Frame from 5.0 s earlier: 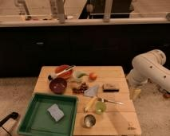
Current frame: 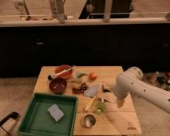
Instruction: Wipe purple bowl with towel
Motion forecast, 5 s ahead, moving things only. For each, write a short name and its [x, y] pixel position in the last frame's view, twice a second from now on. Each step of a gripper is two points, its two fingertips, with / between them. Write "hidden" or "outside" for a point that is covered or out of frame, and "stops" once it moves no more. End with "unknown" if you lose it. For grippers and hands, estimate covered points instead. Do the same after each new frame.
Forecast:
robot's right gripper: [119, 107]/[108, 90] [116, 107]/[106, 91] [112, 107]/[101, 92] [108, 108]/[98, 93] [107, 107]/[96, 93] [108, 106]/[98, 91] [108, 102]/[98, 88] [107, 99]/[98, 84] [105, 95]/[96, 81] [102, 94]/[94, 80] [99, 95]/[91, 81]

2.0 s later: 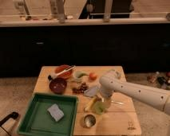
robot's right gripper: [107, 107]/[96, 93] [108, 106]/[98, 91] [108, 102]/[98, 88] [107, 99]/[98, 84] [105, 95]/[96, 81] [102, 94]/[94, 80] [99, 95]/[91, 81] [97, 95]/[88, 82] [97, 96]/[89, 83] [99, 97]/[90, 84] [100, 97]/[92, 84]

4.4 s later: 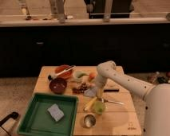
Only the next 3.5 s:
gray folded towel: [92, 92] [90, 91] [88, 91] [86, 91] [85, 90] [83, 90] [81, 90] [79, 89]
robot's right gripper: [99, 97]/[90, 84] [100, 97]/[91, 84] [99, 96]/[93, 88] [96, 92]/[96, 91] [97, 90]/[96, 89] [94, 88]/[93, 87] [91, 87]/[90, 86] [86, 85]/[85, 85]

